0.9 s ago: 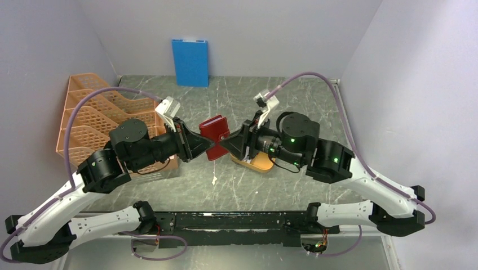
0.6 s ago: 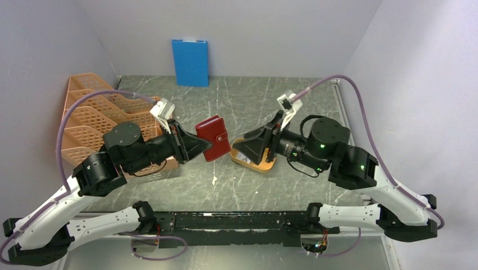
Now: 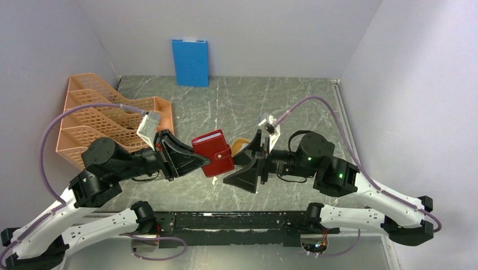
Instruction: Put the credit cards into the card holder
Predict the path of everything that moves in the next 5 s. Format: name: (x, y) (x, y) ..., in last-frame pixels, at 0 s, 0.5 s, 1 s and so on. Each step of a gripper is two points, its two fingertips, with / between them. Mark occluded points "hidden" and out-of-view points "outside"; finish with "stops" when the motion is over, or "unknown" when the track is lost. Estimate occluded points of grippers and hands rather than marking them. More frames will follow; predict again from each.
red card holder: (213, 154) (214, 155) (214, 155) (214, 154) (214, 153) (212, 164) (213, 176) (214, 176) (214, 171) (213, 161) (221, 184)
robot's left gripper: (211, 157)/(211, 158) (212, 159)/(212, 160) (213, 159)/(213, 161) (215, 156)/(213, 170) (214, 158)/(214, 160) (211, 167)/(211, 170) (212, 178)/(211, 182) (213, 178)/(213, 181) (212, 176)/(211, 180) (210, 160)/(210, 161) (220, 188)/(221, 188)
robot's right gripper: (224, 179)/(228, 161) (220, 179)/(220, 161) (218, 168)/(219, 164) (217, 164)/(218, 161) (216, 164)/(217, 162) (239, 172)/(241, 157) (223, 173)/(226, 157) (218, 170)/(218, 167) (220, 165)/(220, 163) (243, 155)/(251, 145) (250, 161)/(263, 156)

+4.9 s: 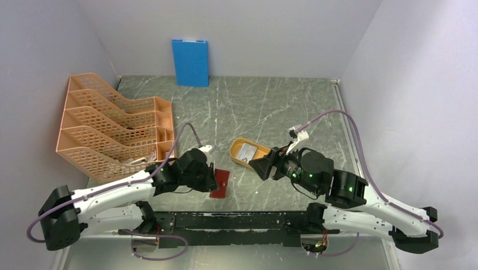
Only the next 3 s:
red card holder: (220, 183) (231, 184) stops
robot's left gripper: (217, 187)/(218, 187) (231, 187)/(232, 187) (229, 189)/(230, 188) (217, 189)/(226, 189) (213, 187)/(225, 187) (205, 164)/(224, 165) (184, 116)/(207, 120)
robot's right gripper: (250, 161)/(264, 156) (249, 163)/(262, 158) (249, 163)/(262, 158) (249, 163)/(262, 159) (249, 163)/(262, 159) (249, 153)/(268, 152) (258, 104)/(286, 104)

